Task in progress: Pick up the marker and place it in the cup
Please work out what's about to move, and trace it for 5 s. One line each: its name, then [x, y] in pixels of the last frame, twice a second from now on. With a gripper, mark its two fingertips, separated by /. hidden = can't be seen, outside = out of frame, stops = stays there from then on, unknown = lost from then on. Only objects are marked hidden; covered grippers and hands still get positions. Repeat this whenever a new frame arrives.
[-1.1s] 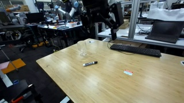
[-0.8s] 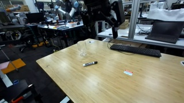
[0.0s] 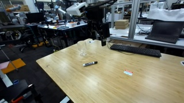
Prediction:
black and white marker: [90, 64] [90, 64] [90, 64] [90, 64] [90, 64] [90, 64] [90, 64] [90, 64] [90, 61] [89, 57] [89, 52]
gripper: [104, 45]/[95, 40] [102, 47]/[97, 42] [93, 48]/[88, 45] [95, 47]/[88, 43] [90, 52]/[86, 46] [91, 56]/[89, 50] [91, 60]/[89, 55] [93, 65]/[91, 59] [94, 65]/[92, 62] [93, 64]/[93, 63] [94, 57]/[93, 56]

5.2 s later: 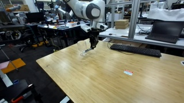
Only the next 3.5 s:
black and white marker: [88, 50] [87, 46] [87, 42] [86, 38] [84, 37] [84, 35] [85, 37] [85, 38]
gripper: [93, 49]/[92, 48] [90, 37]/[89, 36] [89, 35]/[88, 34] [89, 35]/[88, 35] [87, 33]/[86, 33] [86, 32]/[85, 32] [86, 35]/[85, 35] [87, 36]/[86, 35]

